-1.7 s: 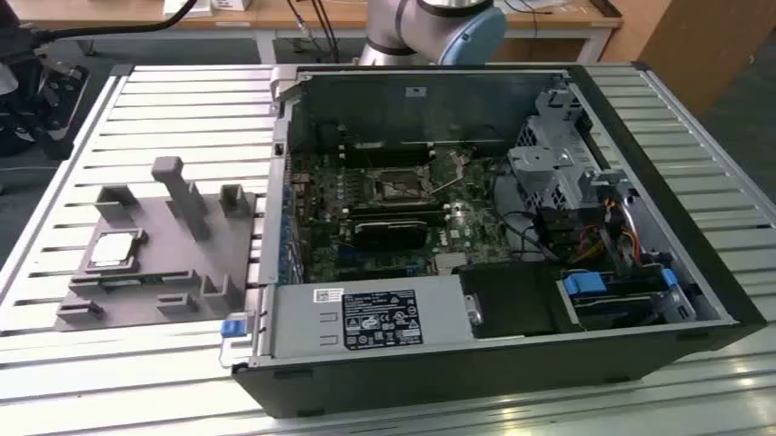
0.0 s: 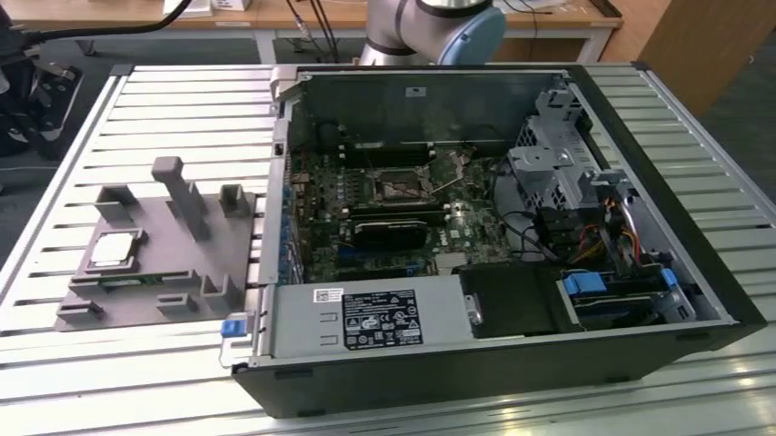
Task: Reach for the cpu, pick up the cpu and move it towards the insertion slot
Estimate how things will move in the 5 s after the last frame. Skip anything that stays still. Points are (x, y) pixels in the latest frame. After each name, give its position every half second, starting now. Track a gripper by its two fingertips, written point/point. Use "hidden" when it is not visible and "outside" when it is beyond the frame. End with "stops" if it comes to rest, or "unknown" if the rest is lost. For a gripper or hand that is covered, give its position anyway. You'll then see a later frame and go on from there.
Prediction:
black robot gripper: (56, 159)/(0, 151) (52, 159)/(0, 153) (48, 160)/(0, 155) (44, 161)/(0, 157) (50, 164)/(4, 162) (56, 167)/(9, 167) (63, 170)/(13, 171) (69, 173)/(18, 176) (73, 177)/(20, 181) (75, 181)/(21, 185) (77, 186)/(22, 189)

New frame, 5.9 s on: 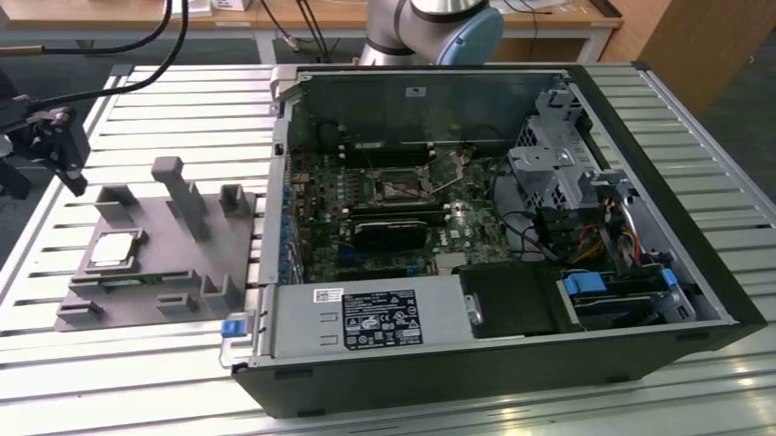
black robot gripper: (80, 194)/(23, 197) (84, 199)/(27, 203) (88, 204)/(31, 208) (92, 209)/(35, 214) (96, 214)/(37, 218) (104, 215)/(31, 220) (105, 217)/(31, 221) (106, 218)/(33, 223) (107, 221)/(35, 226) stops

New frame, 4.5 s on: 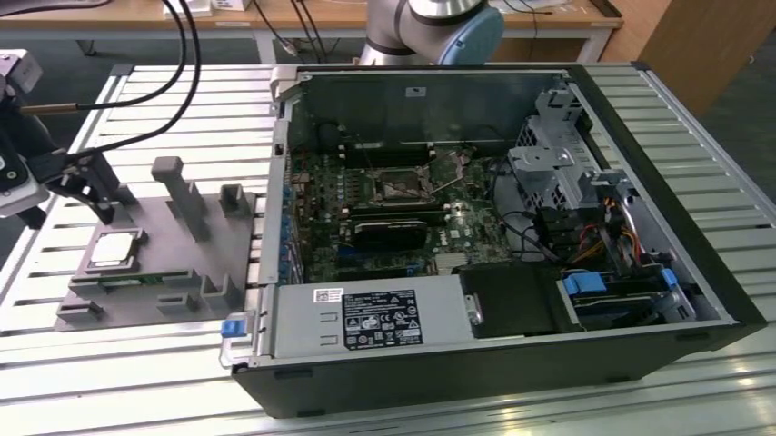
black robot gripper: (109, 223)/(36, 228) (110, 225)/(38, 229) (113, 227)/(42, 232) (116, 230)/(47, 236) (121, 234)/(53, 240) (125, 237)/(57, 243) (126, 239)/(59, 245) (128, 241)/(61, 247) (130, 243)/(64, 249) (132, 245)/(68, 251) (134, 247)/(72, 253)

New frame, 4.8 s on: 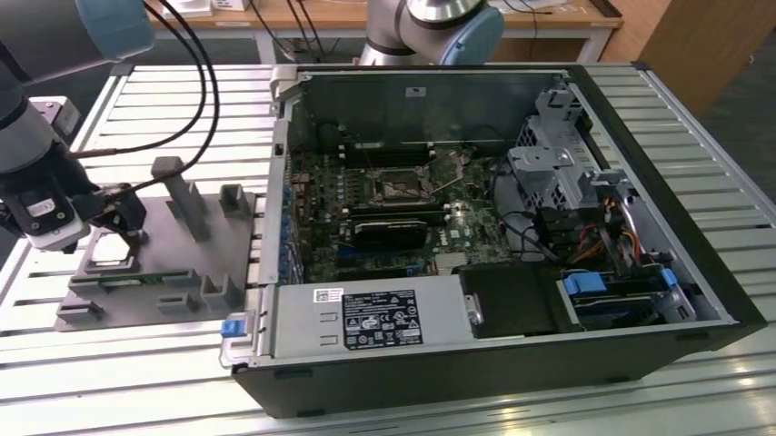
black robot gripper: (133, 246)/(70, 252) (134, 248)/(74, 254) (135, 249)/(77, 255) (135, 249)/(81, 256) (134, 250)/(84, 256) (133, 251)/(86, 256) (133, 251)/(88, 256) (132, 252)/(90, 257) (131, 250)/(89, 255) stops

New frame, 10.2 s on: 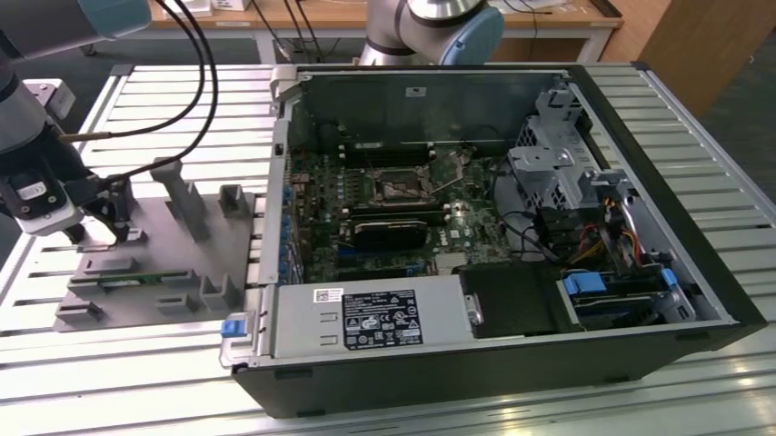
silver square CPU: (98, 231) (97, 230) (97, 228) (96, 228) (94, 226) (92, 224) (91, 223) (90, 222) (89, 221) stops
black robot gripper: (122, 240)/(76, 242) (122, 239)/(76, 241) (121, 238)/(75, 240) (120, 237)/(74, 239) (119, 236)/(73, 238) (118, 234)/(72, 236) (116, 233)/(70, 235) (116, 232)/(69, 234) stops

